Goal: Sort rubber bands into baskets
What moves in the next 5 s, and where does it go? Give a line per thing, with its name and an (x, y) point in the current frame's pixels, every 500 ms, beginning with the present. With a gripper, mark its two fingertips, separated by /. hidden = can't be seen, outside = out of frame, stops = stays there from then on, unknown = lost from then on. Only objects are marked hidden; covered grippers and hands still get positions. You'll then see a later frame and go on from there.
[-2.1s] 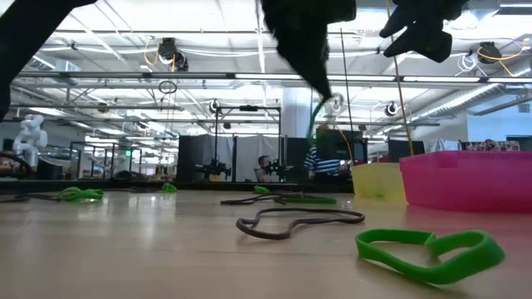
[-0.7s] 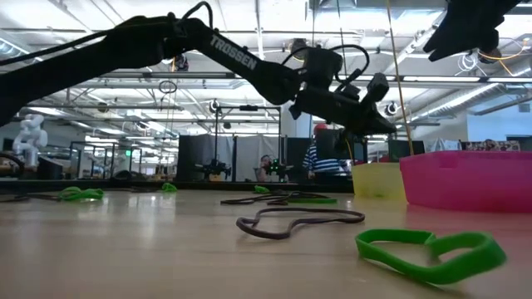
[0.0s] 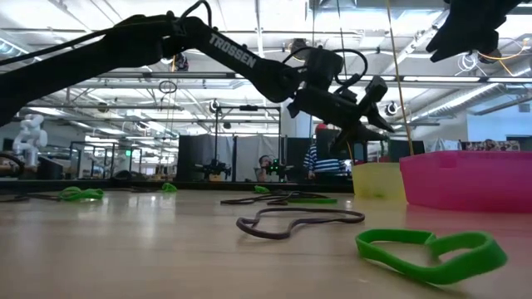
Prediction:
robot's left gripper: (391, 138)/(398, 130) (388, 146)/(396, 135) (369, 148)/(379, 139) (361, 119)/(369, 107) (253, 31)/(256, 17) outside (0, 106)/outside outside outside outside outside
robot's right gripper: (426, 53)/(429, 62) (427, 46)/(430, 59) (419, 36)/(423, 52) (407, 36)/(412, 53) (383, 16)/(386, 38) outside/(322, 24) outside outside outside stops

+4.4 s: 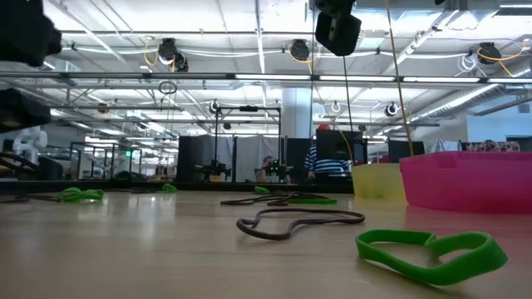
green rubber band: hidden hidden hidden (150, 98) (276, 94) (349, 117) (374, 143) (378, 146) hidden hidden hidden
robot's left gripper: outside outside outside (213, 88)/(213, 88) (323, 61)/(324, 61) (364, 108)/(365, 107) (385, 132)/(385, 131) (382, 139)/(386, 135) (382, 155)/(394, 143) (372, 121)/(383, 108) (254, 42)/(260, 32)
robot's right gripper: outside outside outside outside/(371, 3) (424, 12)/(424, 34) (444, 61)/(448, 72) (436, 64)/(443, 73) (431, 62)/(438, 71) (425, 56)/(432, 65) (428, 41)/(431, 56) outside/(397, 16)

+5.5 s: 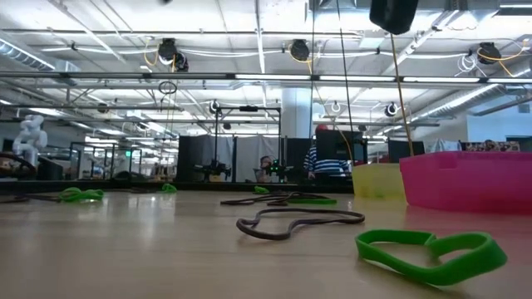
green rubber band: (169, 189) (169, 189) (169, 189) (169, 189) (169, 189) (170, 189) (170, 189) (176, 175) (231, 147) (318, 123) (378, 125)
robot's left gripper: (163, 5)/outside (162, 118)/(164, 117) (157, 178)/(165, 178) (163, 180)/(172, 181) (160, 189)/(169, 190) (164, 189)/(170, 189) (161, 194)/(165, 194) (175, 173)/(176, 173) (222, 128)/(222, 128) (318, 114)/(318, 114) (386, 119)/(386, 119)
robot's right gripper: outside outside (295, 18)/(297, 40) (295, 38)/(299, 57) (294, 40)/(299, 59) (294, 41)/(299, 59) (294, 38)/(298, 57) (294, 37)/(298, 56) (294, 38)/(298, 56) (344, 57)/(352, 70) (401, 93)/(412, 100)

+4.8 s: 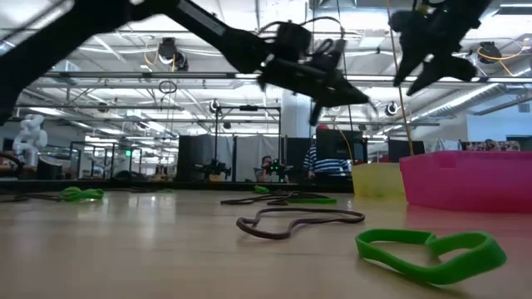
green rubber band: (372, 114) (387, 141) hidden hidden hidden hidden hidden hidden hidden hidden hidden
green rubber band: (261, 190) (261, 190) (261, 190) (261, 190) (261, 190) (261, 190) (261, 190) (286, 174) (328, 147) (360, 135) (377, 145)
robot's left gripper: (371, 101)/(371, 100) (389, 139)/(391, 137) (381, 149)/(388, 142) (338, 143)/(345, 135) (266, 171)/(271, 168) (260, 172)/(266, 170) (256, 195)/(262, 193) (259, 192)/(259, 192) (306, 155)/(306, 155) (371, 114)/(371, 114) (388, 152)/(388, 152)
robot's right gripper: (391, 86)/(403, 95) (401, 94)/(412, 100) (400, 94)/(410, 100) (386, 84)/(395, 92) (352, 74)/(361, 85) (342, 90)/(354, 101) (336, 83)/(347, 95) (336, 84)/(347, 95) (337, 84)/(347, 95) (370, 88)/(381, 98) (377, 77)/(387, 88)

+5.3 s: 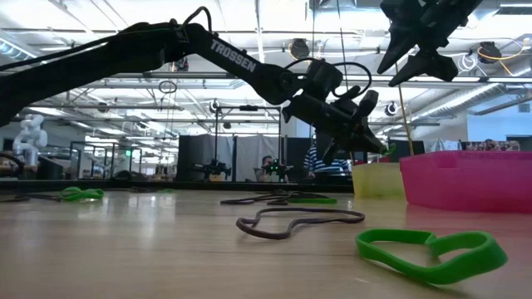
green rubber band: (81, 195) (81, 195) (81, 195) (81, 195) (81, 195) (81, 195) (81, 195) (81, 195) (85, 195) (135, 178) (215, 148)
robot's left gripper: (389, 151)/(389, 151) (389, 153)/(394, 146) (376, 147)/(383, 138) (318, 134)/(324, 127) (251, 125)/(254, 124) (165, 110)/(168, 109) (89, 169)/(94, 170) (87, 170)/(93, 169) (70, 192)/(76, 192) (68, 204)/(71, 206) (186, 134)/(186, 134)
robot's right gripper: (377, 75)/(387, 87) (377, 75)/(387, 87) (377, 76)/(386, 87) (374, 71)/(382, 83) (362, 70)/(369, 83) (318, 42)/(324, 61) (293, 3)/(299, 31) outside/(300, 28) outside/(301, 25) outside/(305, 19) outside/(330, 31)

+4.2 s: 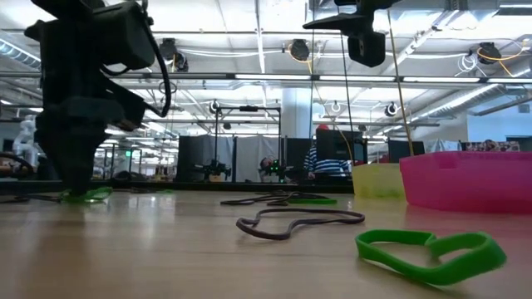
green rubber band: (86, 195) (167, 166) (247, 136) (327, 107) (375, 138) (384, 152) (385, 149) (386, 149) hidden hidden hidden
robot's left gripper: (71, 195)/(76, 194) (89, 196)/(89, 196) (232, 97)/(233, 97) (329, 103)/(329, 103) (394, 130)/(394, 130) (392, 145)/(395, 140) (393, 148)/(399, 134) (394, 148)/(401, 131) (391, 138)/(399, 125) (392, 143)/(399, 138) (332, 132)/(338, 121)
robot's right gripper: outside/(302, 26) outside/(311, 13) (342, 26)/(349, 53) (368, 41)/(375, 60) (390, 40)/(397, 54) (389, 48)/(396, 59) stops

